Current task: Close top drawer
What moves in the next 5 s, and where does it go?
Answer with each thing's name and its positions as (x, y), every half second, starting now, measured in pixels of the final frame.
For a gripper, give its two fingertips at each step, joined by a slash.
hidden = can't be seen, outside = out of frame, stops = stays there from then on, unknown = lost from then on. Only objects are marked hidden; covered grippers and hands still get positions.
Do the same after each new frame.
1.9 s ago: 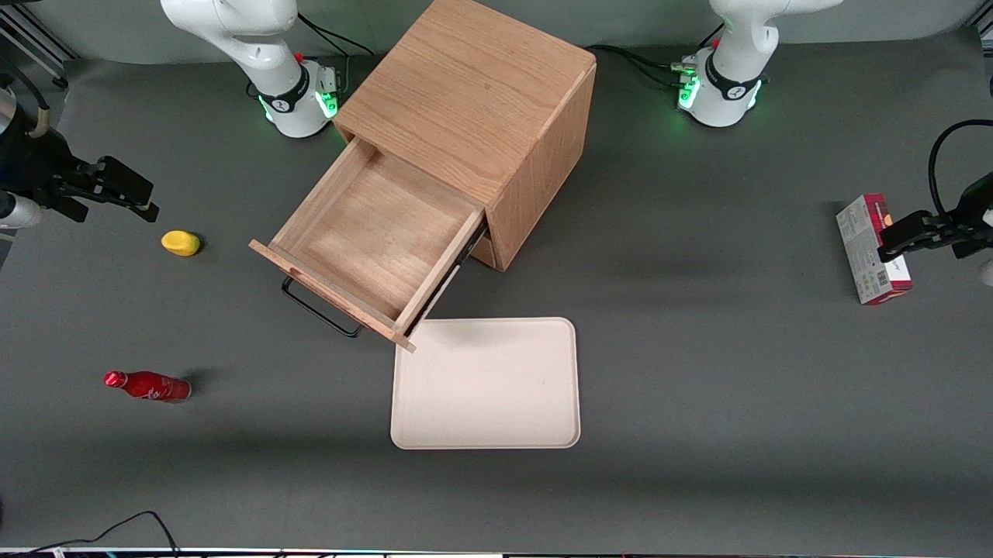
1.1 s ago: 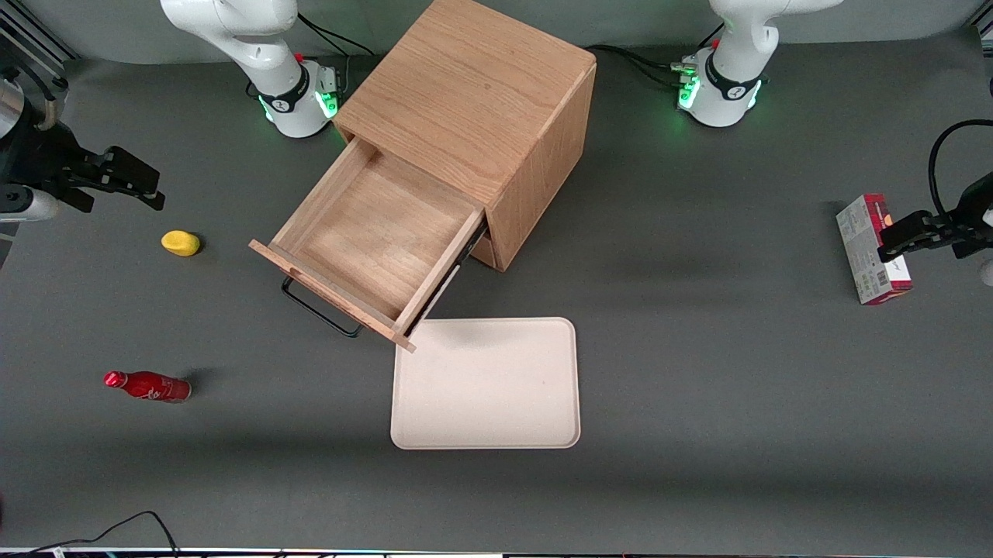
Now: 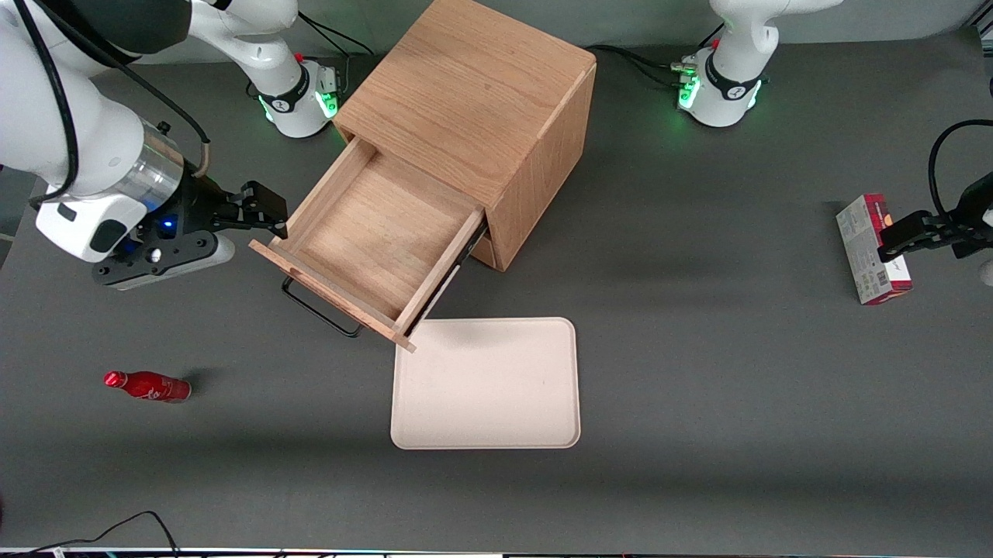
gripper: (221, 252)/(284, 234) (217, 251)/(281, 233) (217, 251)/(280, 233) (217, 251)/(280, 232) (209, 267)/(265, 224) (217, 268)/(264, 217) (214, 268)/(259, 216) (213, 268)/(259, 216) (235, 256)/(273, 203) (233, 258)/(259, 204) (205, 264)/(236, 209)

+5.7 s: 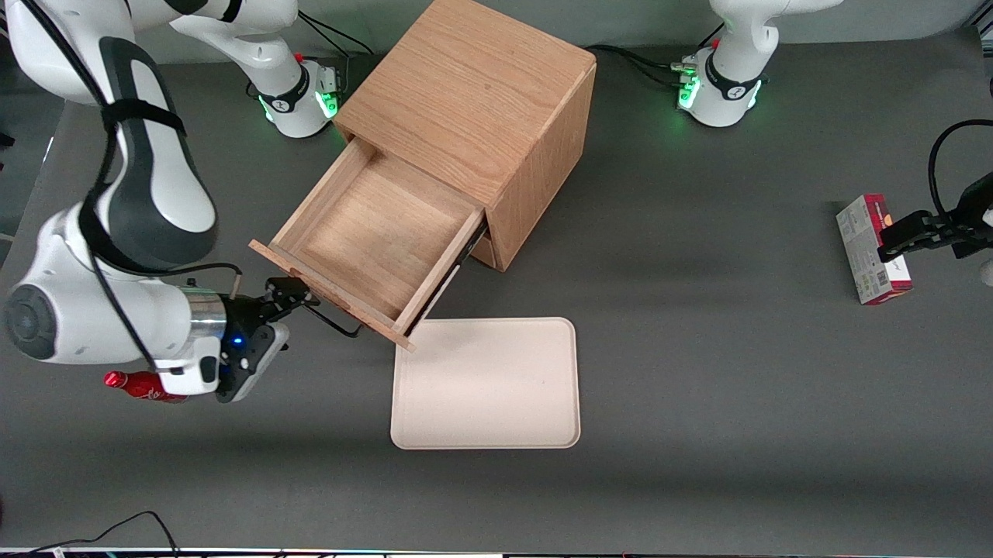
wooden top drawer: (377, 236) (377, 236) (378, 235) (380, 233) (393, 219) (418, 191) (429, 173) (442, 154) (456, 134) stops
gripper: (287, 343)/(317, 302) (296, 340)/(325, 301) (301, 341)/(329, 305) (303, 341)/(331, 306) (320, 326)/(350, 294) (345, 284)/(378, 253) (347, 261)/(379, 231) (359, 238)/(391, 209) (376, 217)/(409, 188) (377, 217)/(409, 188) (371, 211)/(406, 179)

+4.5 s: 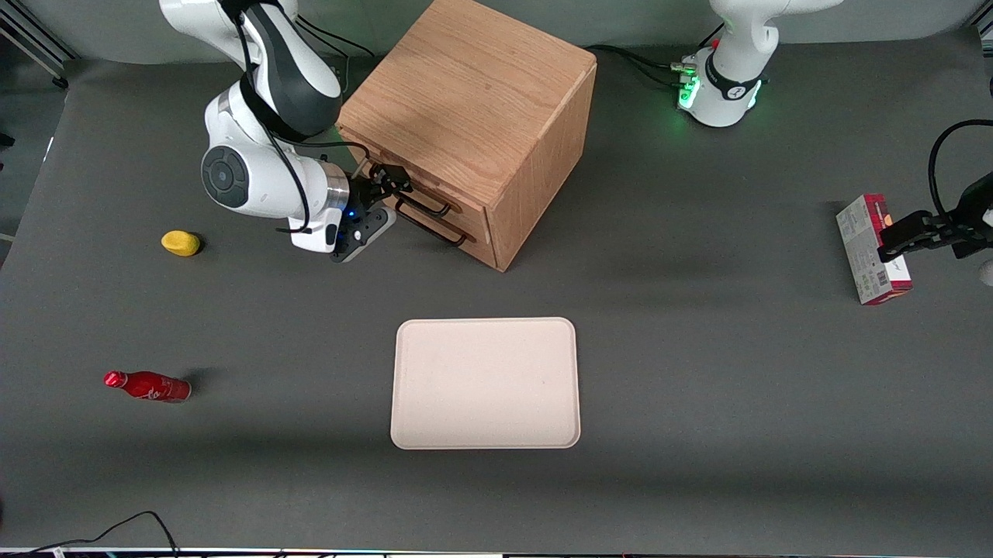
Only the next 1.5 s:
gripper: (377, 217)/(409, 188) (373, 213)/(408, 181) (274, 155)/(332, 135) (105, 91)/(170, 94)

